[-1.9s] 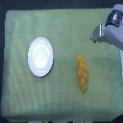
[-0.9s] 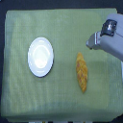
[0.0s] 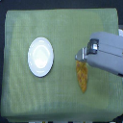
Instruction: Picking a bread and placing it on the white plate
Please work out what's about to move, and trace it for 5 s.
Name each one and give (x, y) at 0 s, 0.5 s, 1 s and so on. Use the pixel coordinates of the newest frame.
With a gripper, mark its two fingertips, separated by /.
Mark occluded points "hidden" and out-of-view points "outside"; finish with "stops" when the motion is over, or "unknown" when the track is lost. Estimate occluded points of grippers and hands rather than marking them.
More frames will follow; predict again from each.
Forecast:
golden bread loaf: (82, 72) (82, 72) (81, 72) (81, 73) (81, 73) (82, 72) (83, 72) (83, 67) (84, 62) (74, 53) (58, 45)
grey robot gripper: (79, 61)/(94, 63) (78, 64)/(92, 65) (76, 65)/(90, 66) (76, 67)/(88, 68) (76, 68)/(87, 69) (77, 67)/(87, 68) (78, 66)/(86, 66) (79, 61)/(87, 62) (79, 55)/(87, 56) (69, 46)/(77, 47) (53, 37)/(61, 38)

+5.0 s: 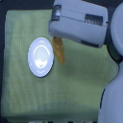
golden bread loaf: (58, 45) (43, 50) (40, 53) (38, 52) (36, 51) (35, 50) stops
grey robot gripper: (53, 37)/(61, 38) (39, 42)/(47, 42) (35, 45)/(43, 45) (34, 45)/(44, 45) (33, 45)/(46, 45) (32, 45)/(47, 45) (32, 40)/(47, 41) (35, 35)/(51, 36) (47, 32)/(64, 33) (70, 32)/(87, 34) (84, 38)/(100, 40)

